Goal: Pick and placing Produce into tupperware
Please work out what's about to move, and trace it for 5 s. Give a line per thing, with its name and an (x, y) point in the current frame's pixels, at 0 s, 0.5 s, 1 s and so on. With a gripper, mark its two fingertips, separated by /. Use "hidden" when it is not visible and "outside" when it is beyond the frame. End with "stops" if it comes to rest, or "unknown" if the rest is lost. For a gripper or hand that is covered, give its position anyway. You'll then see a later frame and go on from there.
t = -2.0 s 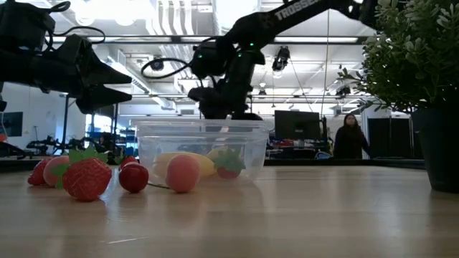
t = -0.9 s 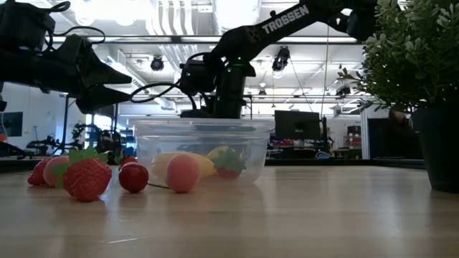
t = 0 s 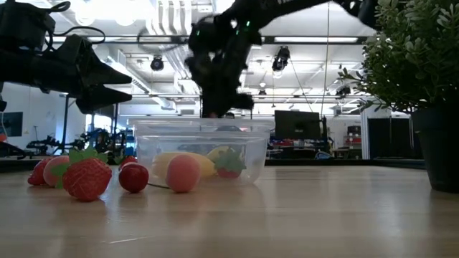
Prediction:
small pink fruit: (212, 120) (207, 108) hidden hidden hidden hidden hidden hidden hidden hidden hidden
robot's right gripper: (205, 119)/(211, 123) (201, 117)/(206, 123) (201, 123)/(211, 127) (207, 142)/(225, 146) (204, 153)/(220, 154) (205, 160)/(220, 161) (210, 166)/(224, 167) (214, 166)/(220, 167) (202, 113)/(207, 118) (188, 113)/(196, 124) (173, 107)/(188, 116)

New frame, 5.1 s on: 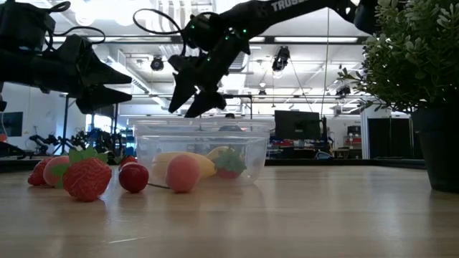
robot's right gripper: (171, 109)/(184, 117) (182, 144)/(192, 145) (184, 154)/(193, 153) (181, 156)/(190, 154) (181, 158)/(191, 158) (182, 157)/(190, 157) (185, 156)/(190, 156) (190, 123)/(194, 125) (202, 93)/(205, 99) (191, 99)/(200, 105) (167, 81)/(189, 94)

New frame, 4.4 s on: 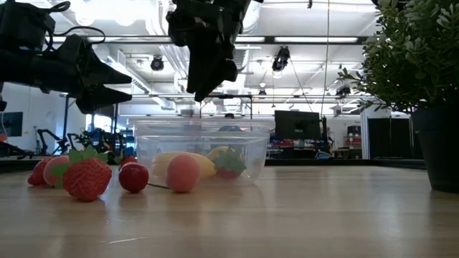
pink peach: (183, 173) (183, 173) (183, 173) (183, 173) (183, 173) (183, 173) (183, 173) (182, 173) (182, 139) (196, 83) (237, 162)
robot's right gripper: (192, 98)/(199, 104) (169, 85)/(190, 98) (160, 47)/(183, 62) (174, 28)/(201, 51) (188, 155)/(220, 150) (162, 181)/(199, 171) (162, 194)/(197, 184) (164, 199)/(191, 192) (166, 168)/(186, 166) (190, 96)/(207, 99) (183, 90)/(209, 95)

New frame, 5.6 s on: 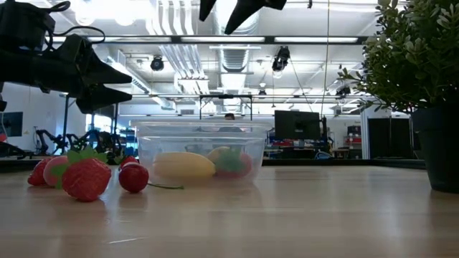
robot's left gripper: (131, 97)/(130, 85) (131, 98)/(131, 82) (128, 82)/(117, 52) (130, 63)/(117, 34) (137, 54)/(125, 24) (145, 56)/(134, 26) (174, 59)/(171, 32) (157, 92)/(154, 84) (146, 115)/(136, 123) (149, 132)/(135, 138) (142, 143)/(138, 147)
robot's right gripper: (208, 27)/(231, 38) outside/(223, 20) outside/(199, 1) outside outside outside outside/(318, 10) (366, 10)/(353, 36) (369, 47)/(358, 69) stops

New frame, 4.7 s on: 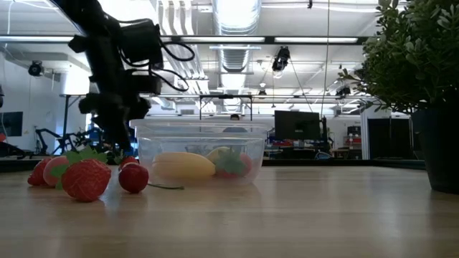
red strawberry: (129, 166) (129, 166) (129, 166) (129, 166) (129, 166) (129, 166) (130, 166) (131, 160) (142, 125) (171, 104) (188, 113)
robot's left gripper: (146, 138)/(134, 144) (143, 140)/(139, 142) (150, 124)/(140, 127) (145, 129)/(139, 130) (143, 129)/(129, 134) (138, 150)/(123, 156) (139, 159)/(127, 165) (140, 163)/(133, 166) (150, 122)/(144, 123) (180, 93)/(170, 91) (188, 118)/(178, 113)
robot's right gripper: (365, 65)/(356, 84) (367, 49)/(356, 69) stops

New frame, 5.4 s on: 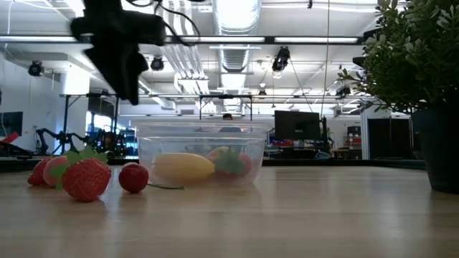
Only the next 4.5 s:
dark berry: hidden hidden hidden hidden hidden hidden (165, 74) (178, 149) (177, 158) (177, 158)
robot's left gripper: (138, 99)/(128, 96) (101, 139)/(75, 142) (106, 158)/(81, 165) (100, 168)/(86, 172) (105, 169)/(92, 173) (103, 158)/(96, 160) (167, 77)/(163, 76) (200, 96)/(195, 91) (113, 111)/(127, 109) (99, 122)/(117, 119)

